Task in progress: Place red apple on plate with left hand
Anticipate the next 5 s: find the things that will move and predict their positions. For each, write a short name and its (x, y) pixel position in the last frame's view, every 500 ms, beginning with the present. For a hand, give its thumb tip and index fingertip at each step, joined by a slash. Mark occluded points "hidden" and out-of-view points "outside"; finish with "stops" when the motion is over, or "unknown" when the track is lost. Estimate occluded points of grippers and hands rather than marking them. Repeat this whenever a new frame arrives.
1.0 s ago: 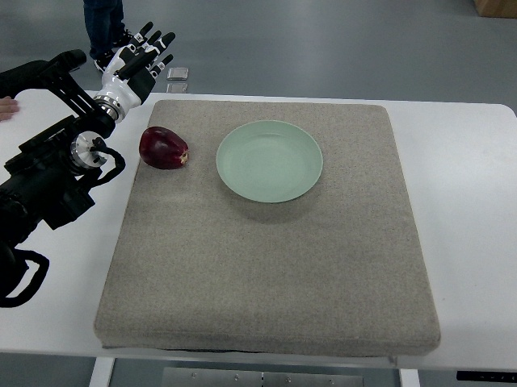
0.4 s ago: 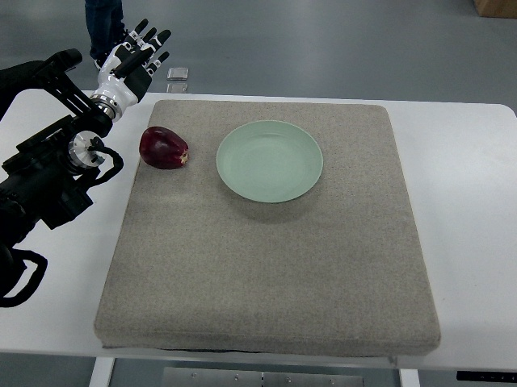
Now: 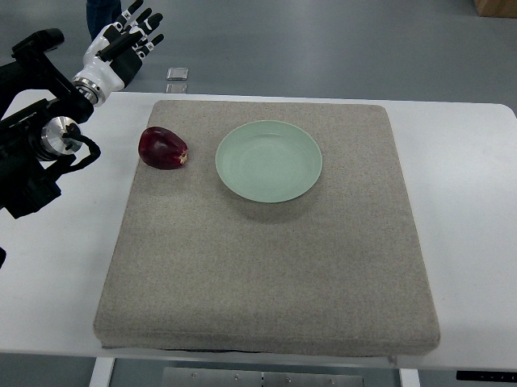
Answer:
dark red apple: (164, 148) (164, 148) (164, 148) (164, 148) (164, 148) (164, 148) (164, 148) (164, 149) (167, 147) (207, 140) (251, 135)
black and white robot hand: (159, 16)/(141, 2) (176, 46)/(167, 2) (175, 104)/(188, 43) (157, 144)/(190, 93) (154, 158)/(191, 113) (155, 165)/(191, 124) (155, 172)/(191, 136) (158, 173)/(188, 140) (164, 172)/(189, 140) (204, 165)/(229, 131) (249, 161)/(274, 126)

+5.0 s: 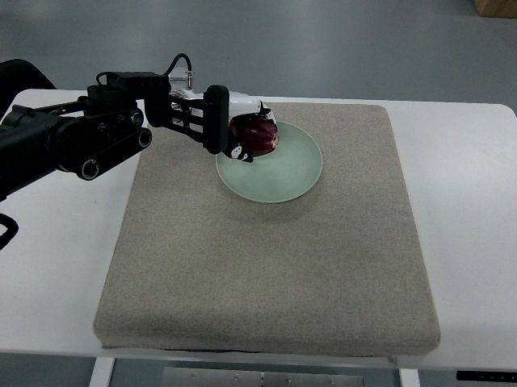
dark red apple: (253, 135) (260, 152) (271, 156) stops
black and white robot hand: (250, 160)/(275, 126) (258, 177)/(283, 142) (256, 178)/(289, 137) (233, 164)/(262, 119) (222, 100)/(220, 42) (196, 46)/(172, 8) (174, 17)/(146, 5) (167, 11)/(149, 6) (158, 7)/(139, 8) (162, 11)/(144, 13) (174, 19)/(155, 21)

